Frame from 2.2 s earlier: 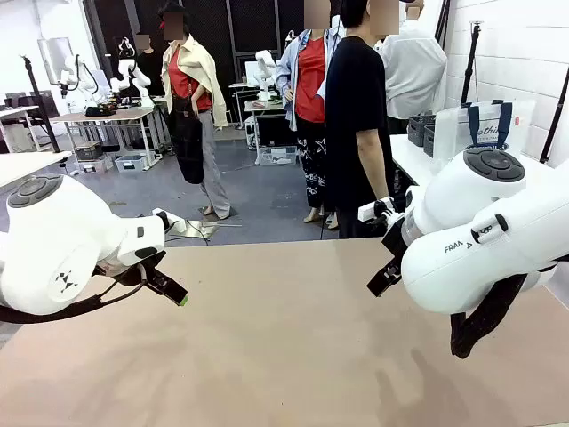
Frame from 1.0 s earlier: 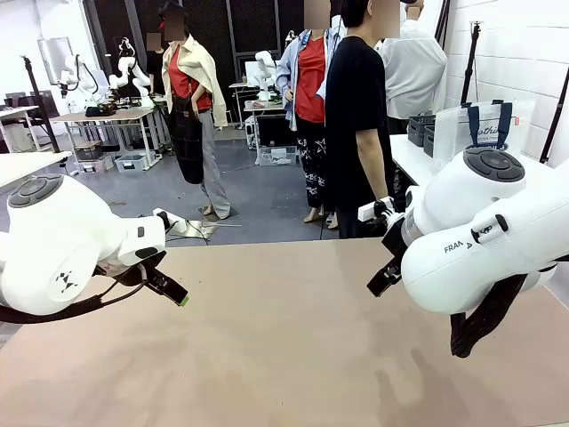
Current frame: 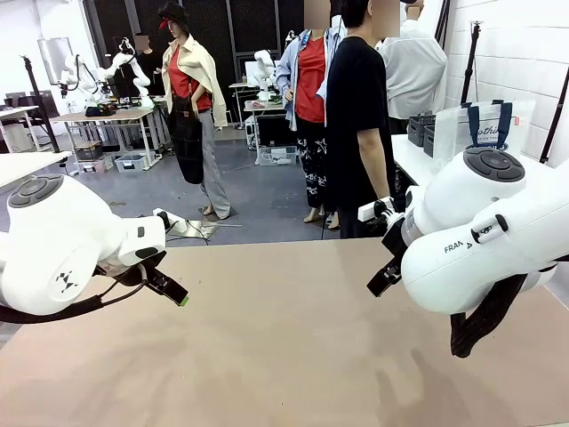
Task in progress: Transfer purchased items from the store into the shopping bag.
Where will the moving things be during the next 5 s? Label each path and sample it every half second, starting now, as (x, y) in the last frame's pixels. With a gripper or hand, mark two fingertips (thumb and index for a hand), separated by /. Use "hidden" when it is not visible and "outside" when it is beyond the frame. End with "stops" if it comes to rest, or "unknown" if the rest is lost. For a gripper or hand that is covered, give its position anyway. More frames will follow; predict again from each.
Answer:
translucent shopping bag with navy handles: (483, 142) (483, 142) (483, 142) hidden hidden hidden hidden hidden hidden hidden (416, 135)
robot's left gripper: (184, 303)/(156, 286) (184, 303)/(156, 286) (192, 302)/(168, 286) (176, 283)/(157, 265) (164, 253)/(145, 236) (162, 245)/(143, 229) stops
robot's right gripper: (403, 272)/(373, 294) (403, 272)/(373, 294) (375, 276)/(344, 295) (375, 234)/(346, 251) (393, 211)/(367, 226) (394, 206)/(369, 221) stops

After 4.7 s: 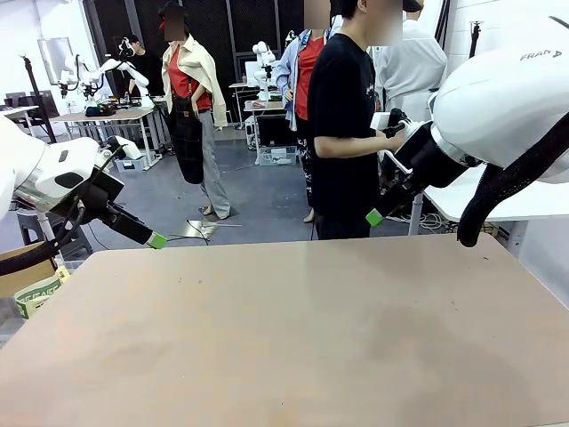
translucent shopping bag with navy handles: hidden (416, 135) (388, 165) (332, 207) (300, 247) (295, 258) stops
hand on the left: (405, 130)/(416, 136) (384, 132)/(397, 140) (355, 149)/(361, 159) (308, 170)/(309, 185) (282, 203)/(279, 219) (280, 210)/(277, 227) (277, 205)/(275, 220) (274, 215)/(270, 228) (285, 217)/(281, 230) (344, 214)/(339, 226) (380, 212)/(374, 223)
hand on the right: outside outside outside (338, 227)/(348, 258) (332, 260)/(338, 278) (342, 247)/(352, 266) (369, 210)/(378, 223) (381, 223)/(383, 233) (368, 216)/(370, 227) outside outside

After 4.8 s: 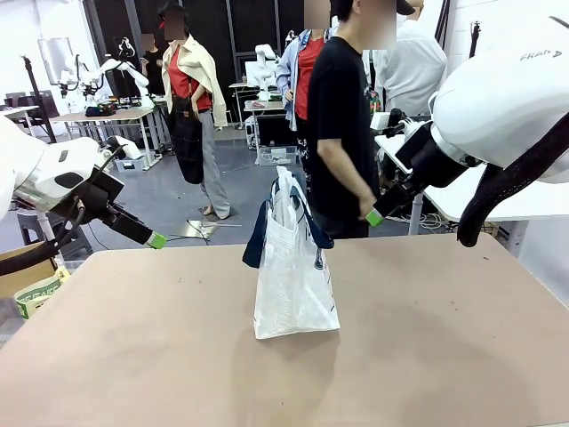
dark gray plastic basket: hidden hidden hidden hidden (466, 133) (473, 132) (486, 130) (494, 135) (483, 161) (470, 191) (466, 224)
brown notebook: hidden hidden hidden hidden (470, 131) (479, 131) (494, 132) (504, 138) (496, 163) (479, 194) (473, 231)
hand on the left: (380, 212)/(374, 223) outside outside outside (453, 132)/(461, 145) (455, 130)/(464, 144) (457, 128)/(468, 143) (451, 126)/(466, 147) (438, 137)/(434, 169) (412, 157)/(410, 188) (403, 185)/(402, 216)
hand on the right: outside outside outside outside outside outside outside outside (397, 133)/(412, 146) (427, 154)/(436, 169) (432, 179)/(433, 195)
robot's left gripper: (162, 245)/(142, 229) (162, 245)/(142, 229) (162, 245)/(143, 229) (188, 226)/(162, 219) (224, 197)/(191, 199) (220, 197)/(187, 199) (243, 183)/(205, 189) (266, 197)/(228, 204) (270, 190)/(233, 198) (276, 194)/(239, 202) (280, 204)/(244, 212)
robot's right gripper: (396, 206)/(370, 222) (396, 206)/(370, 222) (396, 206)/(370, 222) (397, 188)/(365, 192) (363, 169)/(329, 172) (362, 167)/(328, 170) (327, 173)/(292, 174) (319, 178)/(285, 177) (321, 192)/(287, 191) (323, 197)/(288, 196) (322, 197)/(287, 196)

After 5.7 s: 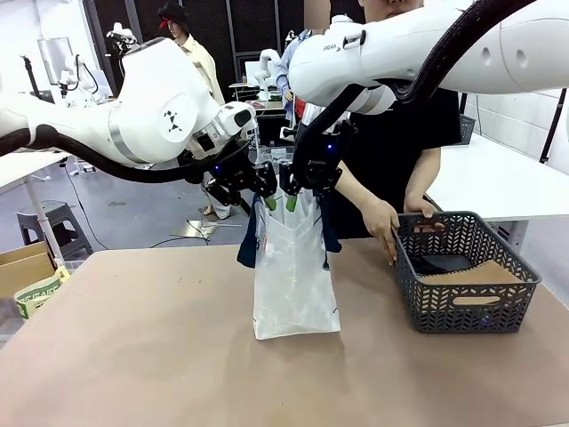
translucent shopping bag with navy handles: (293, 262) (279, 257) (277, 250) stops
brown notebook: (469, 285) (469, 285) (468, 283) (463, 273) (441, 189) (391, 145) (356, 152) (339, 155) (302, 144) (267, 127) (258, 142)
white marker with blue cap: (472, 308) (472, 308) (472, 308) (472, 308) (472, 308) (472, 308) (476, 299) (483, 285) (494, 252) (449, 209) (417, 193)
yellow and black hand tool: hidden hidden hidden hidden (484, 285) (484, 285) (480, 284) (474, 282) (476, 249) (438, 200) (411, 182)
black pens: hidden hidden hidden hidden (455, 277) (455, 277) (456, 276) (458, 276) (469, 237) (442, 186) (420, 168)
hand on the left: (398, 225)/(396, 258) (391, 216)/(383, 243) (361, 206)/(365, 223) (362, 199)/(365, 214) (373, 189)/(372, 199) (356, 168)/(354, 176) (334, 156)/(335, 166) (322, 156)/(328, 164) (286, 140)/(300, 151) (252, 109)/(252, 119) (247, 113)/(235, 121)
hand on the right: (429, 214)/(418, 230) (421, 201)/(441, 218) (434, 220)/(463, 235) (444, 235)/(468, 256) (450, 174)/(454, 193) (438, 186)/(450, 208) (432, 240)/(462, 260) (437, 268)/(475, 276) (451, 247)/(483, 256) (426, 193)/(441, 210) (403, 170)/(412, 192)
robot's left gripper: (274, 209)/(251, 214) (256, 209)/(250, 210) (225, 211)/(224, 211) (212, 211)/(211, 211) (216, 223)/(216, 223) (209, 222)/(209, 222) stops
robot's right gripper: (311, 211)/(290, 211) (308, 212)/(306, 212) (323, 205)/(323, 205) (337, 206)/(336, 206) (339, 203)/(339, 203) (344, 206)/(344, 206) stops

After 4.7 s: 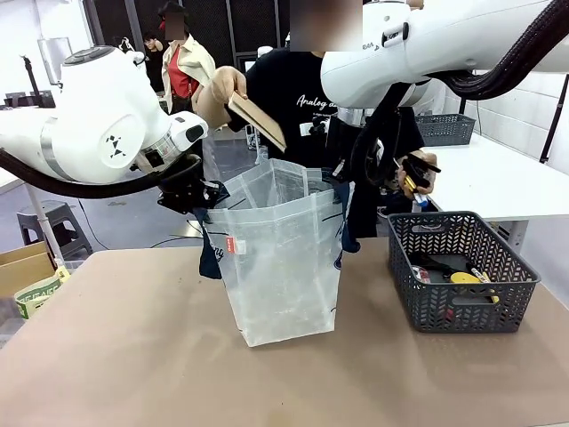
brown notebook: (258, 121) (259, 156) (275, 205) (281, 260) (280, 285) (280, 286) (281, 287) stops
white marker with blue cap: (416, 193) (417, 192) (409, 184) hidden hidden hidden hidden (317, 316) stops
yellow and black hand tool: (411, 182) (411, 182) (403, 173) hidden hidden hidden hidden (303, 312) stops
black pens: (420, 168) (420, 167) (413, 161) hidden hidden hidden (270, 242) (281, 301) (284, 313) stops
hand on the left: (244, 95)/(231, 103) (249, 126)/(237, 133) (261, 176)/(246, 186) (266, 201)/(254, 213) (262, 188)/(255, 201) (255, 162)/(253, 178) (263, 150)/(262, 167) (290, 159)/(287, 172) (363, 217)/(355, 224) (431, 274)/(418, 275) (434, 281)/(418, 275)
hand on the right: (404, 171)/(412, 192) (402, 170)/(412, 191) (405, 155)/(407, 182) (385, 152)/(387, 174) (338, 171)/(348, 187) (284, 194)/(301, 211) (281, 196)/(297, 213) (353, 169)/(358, 184) (406, 221)/(425, 232) (445, 278)/(480, 286) (442, 276)/(476, 285)

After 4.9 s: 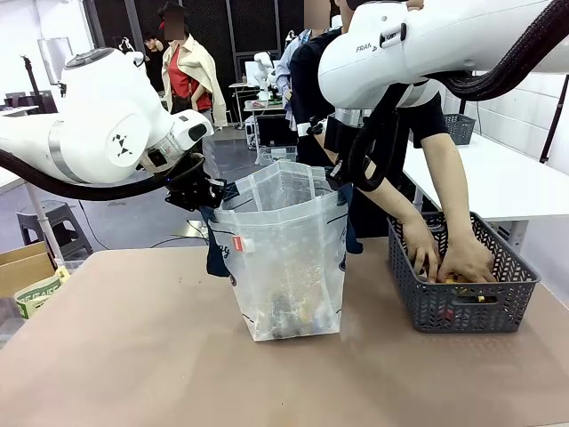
yellow tape measure: (461, 282) (461, 276) (472, 224) (456, 190) (398, 157) (311, 129) (282, 156) (300, 308) stops
yellow utility knife: (479, 289) (477, 279) (486, 238) (491, 223) hidden (297, 144) (278, 164) (305, 316) stops
black hand tool: (431, 266) (433, 270) (438, 269) (444, 264) hidden (268, 135) (264, 191) (281, 307) stops
small red and white tape roll: (423, 278) (429, 284) (431, 287) (444, 279) hidden (270, 147) (273, 197) hidden hidden hidden hidden
hand on the left: (432, 281)/(417, 273) (444, 280)/(424, 281) (442, 280)/(429, 286) (414, 233)/(408, 249) (330, 149)/(337, 161) (277, 125)/(268, 155) (280, 184)/(255, 211) (277, 171)/(258, 208) (308, 125)/(317, 141) (426, 204)/(421, 219) (448, 286)/(438, 302)
hand on the right: (441, 278)/(474, 286) (444, 268)/(485, 280) (463, 210)/(479, 241) (454, 174)/(451, 210) (401, 142)/(389, 174) (311, 115)/(294, 149) (293, 136)/(284, 177) (284, 124)/(275, 152) (409, 213)/(422, 224) (412, 248)/(424, 261) (447, 262)/(480, 280)

